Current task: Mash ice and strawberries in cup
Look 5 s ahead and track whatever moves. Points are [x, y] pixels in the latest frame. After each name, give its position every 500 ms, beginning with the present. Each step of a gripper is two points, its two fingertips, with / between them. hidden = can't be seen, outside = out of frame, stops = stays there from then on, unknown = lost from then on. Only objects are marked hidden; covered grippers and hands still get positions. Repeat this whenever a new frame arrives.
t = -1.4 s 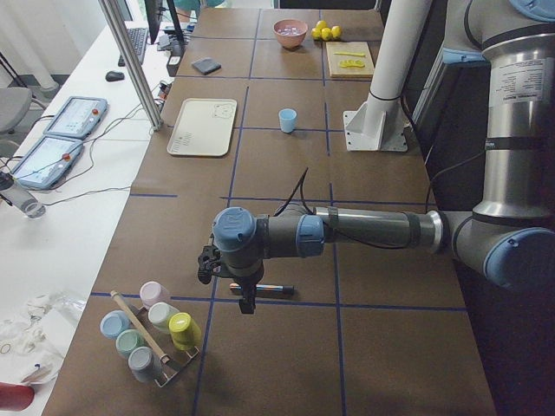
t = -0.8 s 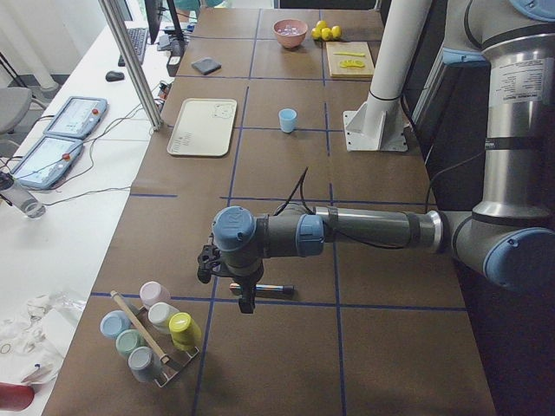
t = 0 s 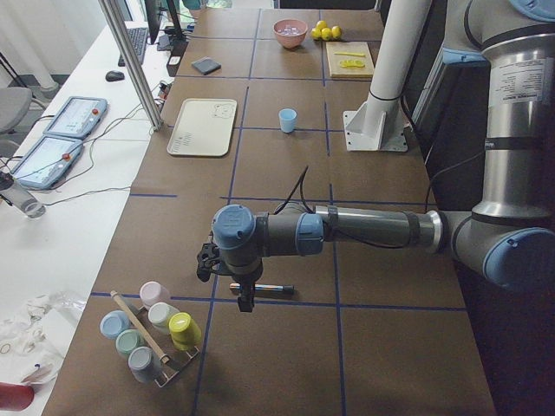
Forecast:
robot's right gripper: [274, 2]/outside [275, 7]/[275, 1] [280, 14]/[278, 9] [282, 24]/[281, 20] [284, 27]/[283, 23] [286, 31]/[285, 27] [287, 32]/[287, 28] [289, 33]/[288, 29] stops

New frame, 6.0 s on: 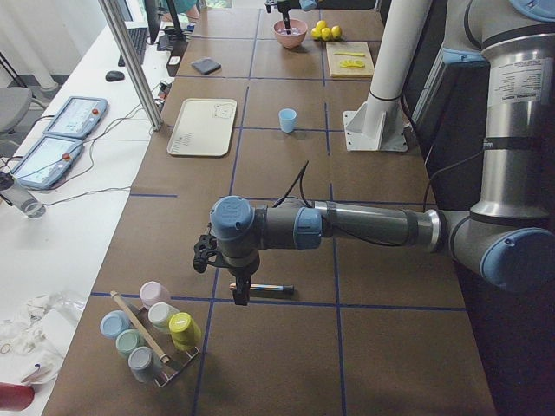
clear ice cube: [289, 34] [287, 33] [282, 24] [273, 18] [263, 37] [269, 67] [285, 90] [285, 98] [286, 105] [287, 112] hidden
robot's right gripper: [290, 36]/[289, 32] [289, 35]/[289, 33] [283, 25]/[282, 23] [272, 15]/[272, 13] [263, 33]/[263, 32] [268, 68]/[268, 66] [286, 92]/[286, 89] [293, 106]/[294, 103] [290, 109]/[290, 106] [287, 115]/[287, 112] [287, 114]/[287, 111]

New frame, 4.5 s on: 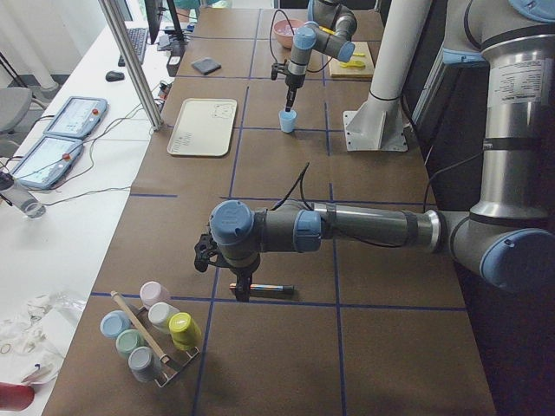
robot's left gripper: [247, 294]/[252, 262] [247, 294]/[252, 262] [247, 293]/[252, 262] [247, 293]/[252, 261] [243, 289]/[249, 257] [239, 287]/[247, 255] [239, 286]/[247, 255] [239, 285]/[247, 254] [238, 282]/[246, 251] stops
robot's right gripper: [287, 114]/[287, 111] [287, 114]/[287, 111] [287, 113]/[288, 108] [286, 109]/[288, 99] [275, 79]/[276, 67] [268, 43]/[266, 32] [274, 27]/[272, 18] [284, 23]/[283, 14] [287, 26]/[287, 18] [290, 28]/[289, 22] [290, 29]/[289, 23]

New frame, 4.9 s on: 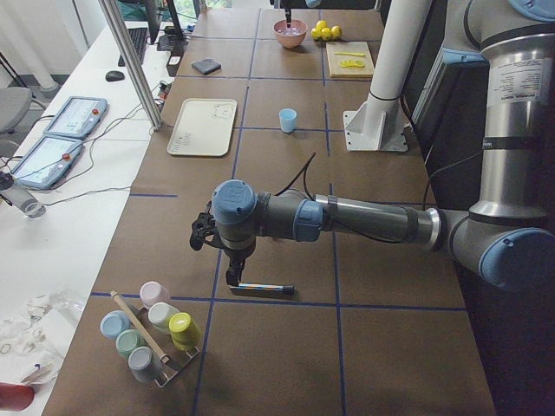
robot's right gripper: [290, 29]/[289, 23] [290, 29]/[289, 23] [290, 30]/[289, 24] [289, 31]/[288, 25] [290, 32]/[289, 27] [291, 33]/[290, 27] [290, 32]/[290, 29] [286, 27]/[286, 25] [271, 20]/[270, 18] [256, 41]/[256, 39] [269, 82]/[270, 80]

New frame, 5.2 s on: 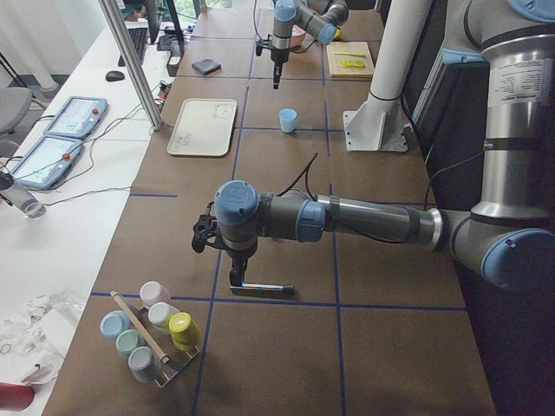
robot's right gripper: [276, 90]/[276, 87] [284, 106]/[284, 103] [286, 110]/[286, 107] [288, 112]/[288, 108] [288, 114]/[289, 105] [285, 104]/[286, 93] [278, 73]/[280, 63] [276, 47]/[276, 37] [283, 31]/[284, 24] [288, 32]/[290, 25] [292, 33]/[294, 26]

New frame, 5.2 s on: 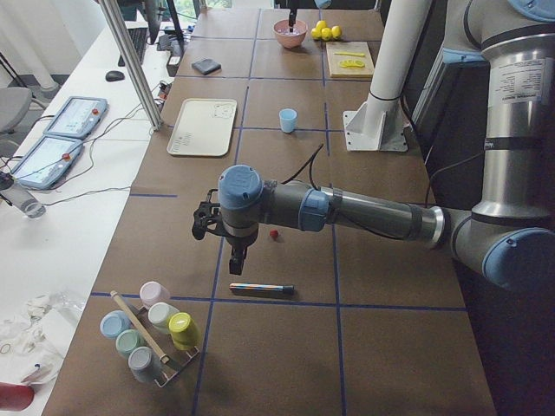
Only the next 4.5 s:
robot's right gripper: [292, 34]/[294, 26] [293, 34]/[296, 27] [294, 35]/[296, 28] [294, 35]/[296, 29] [295, 35]/[297, 30] [295, 35]/[297, 30] [295, 34]/[296, 32] [292, 30]/[293, 28] [277, 24]/[277, 23] [263, 43]/[263, 41]

